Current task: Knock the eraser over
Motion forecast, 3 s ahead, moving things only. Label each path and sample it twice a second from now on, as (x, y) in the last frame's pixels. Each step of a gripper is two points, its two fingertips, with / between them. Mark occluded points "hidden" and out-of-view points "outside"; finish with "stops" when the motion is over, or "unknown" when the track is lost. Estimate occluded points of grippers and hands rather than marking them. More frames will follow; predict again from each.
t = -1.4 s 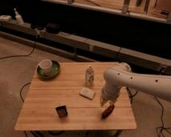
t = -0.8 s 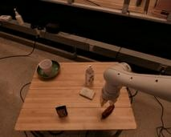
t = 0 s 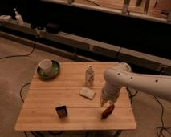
robot's right gripper: (112, 105)/(101, 107) (112, 105)/(101, 107) (111, 105)/(100, 107) (94, 102)/(89, 103) (85, 105)/(84, 106) (77, 109)/(76, 109) (72, 114)/(71, 114)

